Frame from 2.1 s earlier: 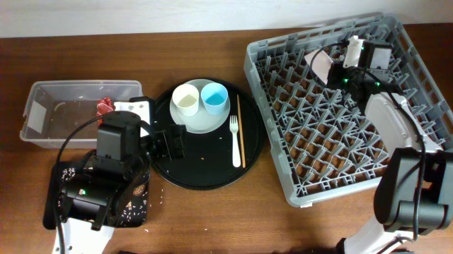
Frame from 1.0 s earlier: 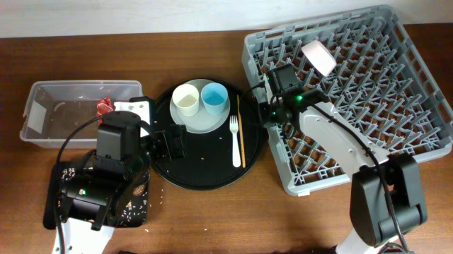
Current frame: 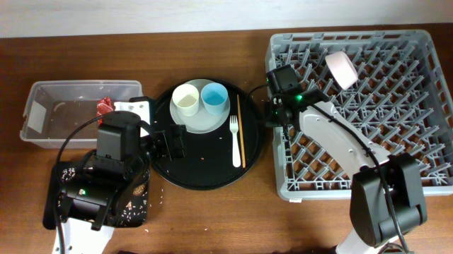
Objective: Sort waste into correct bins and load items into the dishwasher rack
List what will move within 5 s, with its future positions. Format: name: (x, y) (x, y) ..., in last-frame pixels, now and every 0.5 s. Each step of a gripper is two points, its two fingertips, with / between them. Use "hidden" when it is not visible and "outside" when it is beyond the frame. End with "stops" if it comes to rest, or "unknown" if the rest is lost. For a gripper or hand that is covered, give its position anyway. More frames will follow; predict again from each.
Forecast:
cream cup: (186, 99) (186, 99) (186, 99) (186, 99) (186, 99) (186, 100) (185, 103) (189, 107) (204, 113) (216, 118) (216, 118)
robot's left gripper: (146, 132)/(184, 128) (146, 132)/(184, 128) (146, 132)/(184, 128) (146, 132)/(184, 128) (169, 94)/(192, 89) (168, 111)/(180, 105) (172, 99)/(172, 99) (175, 101)/(175, 101) (202, 108)/(202, 108) (211, 113)/(211, 113) (211, 112)/(211, 112)
robot's right gripper: (278, 115)/(279, 115) (278, 113)/(278, 113) (268, 112)/(286, 113) (248, 87)/(282, 85) (248, 88)/(281, 85) (248, 88)/(281, 85) (248, 88)/(281, 85) (246, 89)/(279, 87) (268, 120)/(265, 104) (234, 140)/(223, 112) (220, 128)/(217, 105)

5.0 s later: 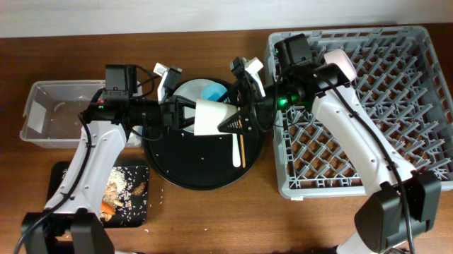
cream cup: (216, 118) (217, 117) (213, 115) (210, 113) (224, 87) (254, 90) (287, 101) (319, 113) (316, 114) (312, 114) (311, 114)
robot's left gripper: (211, 112)/(211, 112) (211, 112)/(211, 112) (207, 109)/(207, 109) (205, 110)/(206, 112) (189, 110)/(195, 112) (151, 116)/(173, 110) (145, 118)/(173, 109) (144, 118)/(173, 109) (147, 115)/(176, 108) (188, 95)/(217, 91) (199, 102)/(210, 100)
robot's right gripper: (220, 128)/(217, 105) (213, 133)/(211, 116) (217, 128)/(216, 117) (215, 125)/(214, 114) (224, 102)/(225, 93) (327, 103)/(347, 102) (317, 111)/(336, 110) (314, 117)/(332, 116) (308, 100)/(344, 98) stops

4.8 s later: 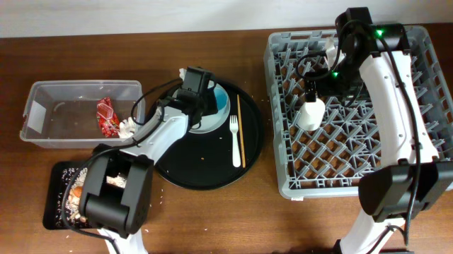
blue cup: (214, 101) (216, 103) (216, 106) (209, 102) (191, 85) (201, 92) (201, 94) (202, 94) (199, 92) (229, 87) (292, 127)
robot's left gripper: (198, 101)/(211, 99) (199, 101)/(210, 99) (202, 106)/(205, 105) (202, 106)/(202, 106) (183, 83)/(183, 83) (189, 88)/(189, 88) (193, 90)/(193, 90) (193, 90)/(193, 90) (191, 89)/(191, 89) (170, 84)/(174, 84) (150, 114)/(172, 104)
robot's right gripper: (306, 99)/(342, 98) (306, 99)/(342, 98) (306, 99)/(342, 98) (306, 99)/(342, 98) (287, 102)/(317, 102) (223, 117)/(218, 98) (212, 121)/(202, 96) (211, 114)/(203, 95) (207, 100)/(202, 87) (223, 96)/(226, 88) (308, 129)/(327, 130)

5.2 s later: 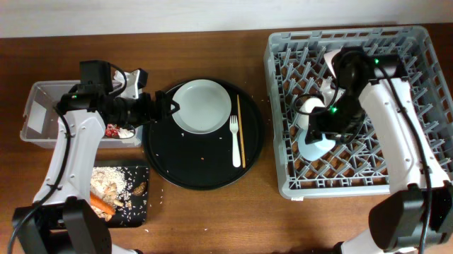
blue cup: (316, 145) (310, 155) (311, 148) (306, 149) (298, 151) (297, 151) (297, 151) (299, 152) (299, 152) hidden hidden
robot's right gripper: (310, 142)/(328, 144) (308, 144)/(326, 145) (306, 142)/(322, 143) (297, 148)/(320, 147) (276, 127)/(293, 125) (269, 111)/(282, 110) (277, 120)/(281, 120) (273, 125)/(290, 123) (236, 121)/(249, 119) (229, 136)/(241, 134) (234, 137)/(238, 137)

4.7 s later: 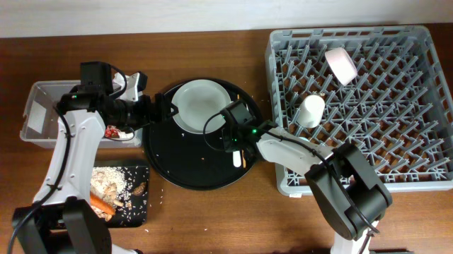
white plastic fork: (235, 141) (234, 142) (234, 142) (302, 128) (352, 120) (343, 133) stops
wooden chopstick: (241, 131) (241, 128) (241, 128) (241, 128) (241, 128) (241, 128) (241, 128) (241, 127) (241, 127) (263, 123) (350, 111)
pale grey plate: (201, 107) (196, 108) (195, 108) (195, 108) (195, 108) (195, 108) (195, 108) (194, 109) stops
robot's right gripper: (228, 138)/(239, 136) (233, 136)/(233, 136) (232, 139)/(235, 138) (299, 99)/(300, 99) (351, 115)/(351, 114) (303, 95)/(317, 94) (236, 130)/(253, 124) (237, 125)/(248, 122) (237, 126)/(243, 124) (241, 120)/(241, 120) (356, 107)/(357, 107)

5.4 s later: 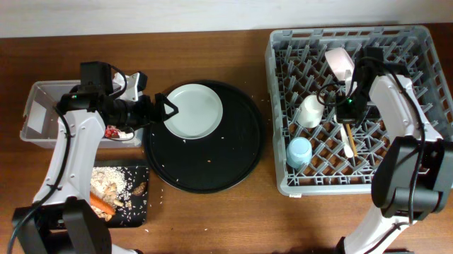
wooden chopstick: (346, 121) (335, 128) stops
pale grey plate: (193, 111) (193, 111) (193, 111) (193, 111) (200, 108) (220, 100) (382, 79) (357, 107) (352, 116) stops
robot's right gripper: (346, 121)/(346, 121) (338, 114)/(351, 114) (224, 100)/(236, 97) (212, 108)/(226, 104) (208, 113)/(217, 110) (249, 87)/(249, 87) (427, 73)/(427, 73) (394, 88)/(395, 88) (368, 96)/(386, 90) (299, 71)/(337, 62) (295, 73)/(332, 63)

